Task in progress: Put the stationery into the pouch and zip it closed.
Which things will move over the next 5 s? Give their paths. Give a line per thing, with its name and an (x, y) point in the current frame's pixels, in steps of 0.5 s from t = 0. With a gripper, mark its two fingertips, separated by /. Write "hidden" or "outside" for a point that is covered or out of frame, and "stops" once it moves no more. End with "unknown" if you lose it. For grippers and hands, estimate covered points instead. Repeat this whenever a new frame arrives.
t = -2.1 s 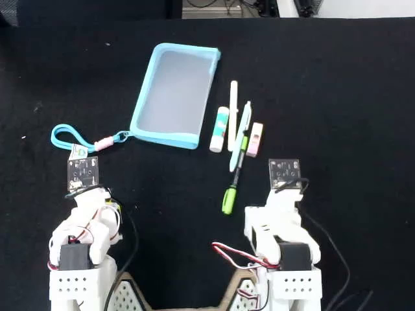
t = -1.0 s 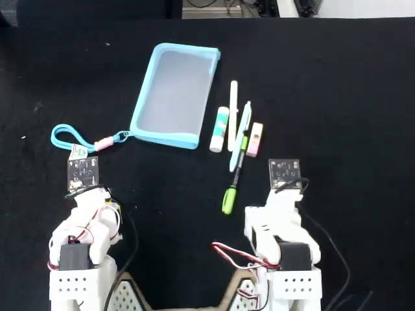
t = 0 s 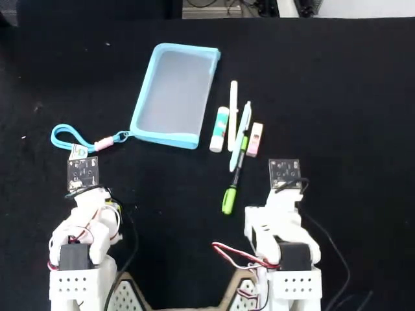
blue mesh zipper pouch: (175, 95) (175, 95) (175, 95) (175, 95) (175, 95) (175, 95) (175, 95) (175, 95) (174, 102) (171, 110) (169, 118)
left gripper: (99, 207)/(108, 207) (100, 207)/(110, 207) (81, 177)/(89, 176) (65, 142)/(86, 138) (65, 118)/(103, 111) (101, 130)/(133, 128) (103, 136)/(128, 133) (109, 128)/(127, 135) (117, 134)/(131, 143) (126, 146)/(136, 152) (137, 159)/(152, 166)
right gripper: (269, 209)/(278, 209) (269, 209)/(278, 209) (267, 207)/(276, 207) (284, 167)/(306, 169) (307, 117)/(348, 121) (262, 130)/(305, 121) (224, 159)/(246, 150) (224, 160)/(246, 151) (230, 159)/(251, 152) (239, 156)/(259, 152) (243, 155)/(263, 152)

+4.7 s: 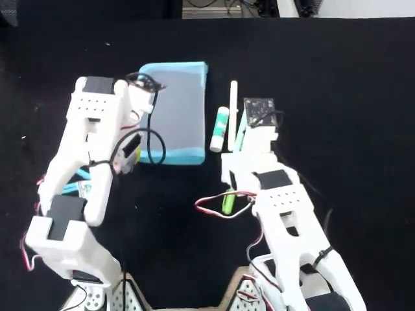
blue mesh zipper pouch: (171, 114) (168, 121) (168, 121) (168, 121) (168, 121) (168, 121) (168, 121) (163, 115) (152, 103) (141, 90) (133, 84)
left gripper: (130, 152)/(138, 156) (142, 165)/(164, 175) (146, 172)/(169, 189) (124, 179)/(145, 195) (118, 185)/(137, 200) (135, 179)/(154, 195) (150, 169)/(172, 186) (157, 156)/(176, 171) (151, 141)/(162, 150) (138, 130)/(146, 135) (128, 120)/(135, 122)
right gripper: (243, 155)/(263, 152) (243, 155)/(263, 152) (260, 149)/(279, 149) (260, 149)/(279, 149) (260, 149)/(279, 149) (260, 149)/(279, 149) (260, 149)/(279, 149) (260, 149)/(279, 149) (260, 149)/(279, 149) (260, 149)/(279, 149) (249, 153)/(269, 152)

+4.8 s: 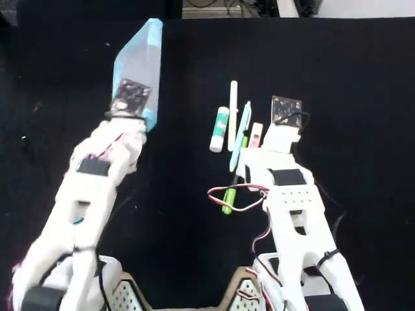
blue mesh zipper pouch: (136, 82) (129, 86) (123, 89) (130, 94) (152, 99) (154, 97) (154, 99) stops
left gripper: (131, 124)/(139, 127) (122, 114)/(130, 115) (114, 103)/(121, 103) (121, 97)/(128, 95) (143, 91)/(150, 89) (129, 68)/(137, 67) (126, 72)/(134, 70) (133, 73)/(141, 72) (139, 74)/(147, 74) (141, 75)/(149, 74) (143, 75)/(150, 75)
right gripper: (260, 149)/(279, 149) (231, 160)/(253, 156) (203, 171)/(227, 162) (176, 180)/(200, 167) (158, 181)/(180, 163) (159, 164)/(187, 147) (158, 170)/(186, 154) (155, 170)/(181, 151) (152, 171)/(176, 148) (150, 169)/(174, 144) (165, 158)/(178, 147)

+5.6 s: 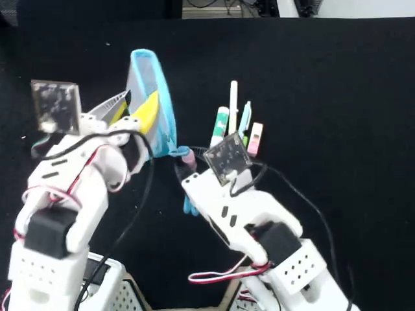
blue mesh zipper pouch: (152, 106) (144, 118) (136, 130) (132, 140) (142, 143) (151, 144) (127, 138) (134, 138) (136, 139) (129, 141) (123, 143)
left gripper: (130, 90)/(158, 91) (102, 93)/(132, 91) (74, 97)/(106, 91) (60, 95)/(91, 90) (91, 78)/(115, 81) (82, 70)/(107, 70) (31, 85)/(57, 84) (44, 91)/(71, 90) (78, 88)/(105, 86) (85, 99)/(106, 97) (91, 111)/(107, 109)
right gripper: (175, 156)/(182, 149) (168, 151)/(174, 145) (160, 146)/(166, 141) (155, 147)/(160, 143) (157, 170)/(162, 165) (153, 168)/(158, 163) (135, 150)/(140, 145) (148, 159)/(154, 154) (150, 161)/(156, 155) (153, 165)/(159, 160) (156, 170)/(162, 165)

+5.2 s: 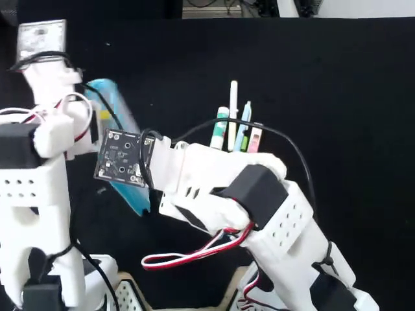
blue mesh zipper pouch: (120, 144) (115, 144) (110, 145) (110, 148) (119, 146) (125, 143) (128, 133) (130, 126) (130, 128) (131, 131) (131, 133)
left gripper: (93, 115)/(108, 114) (84, 112)/(96, 112) (75, 108)/(84, 110) (69, 110)/(77, 112) (73, 129)/(81, 130) (80, 141)/(87, 142) (86, 132)/(93, 134) (84, 124)/(92, 126) (85, 126)/(93, 128) (85, 129)/(93, 131) (86, 131)/(94, 132)
right gripper: (158, 172)/(163, 167) (160, 165)/(165, 160) (162, 159)/(168, 153) (166, 151)/(172, 144) (171, 125)/(178, 119) (181, 112)/(188, 105) (196, 119)/(202, 111) (203, 142)/(228, 121) (219, 140)/(243, 126) (234, 139)/(257, 132) (248, 138)/(269, 136)

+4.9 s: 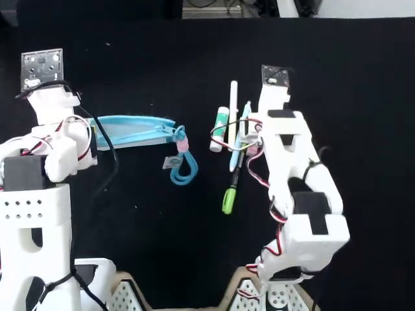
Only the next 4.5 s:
right gripper: (247, 138)/(268, 136) (254, 137)/(274, 137) (254, 135)/(272, 135) (250, 132)/(265, 133) (246, 130)/(259, 130) (254, 141)/(267, 139) (263, 153)/(275, 148) (269, 164)/(281, 157) (270, 172)/(281, 165) (270, 170)/(285, 162)

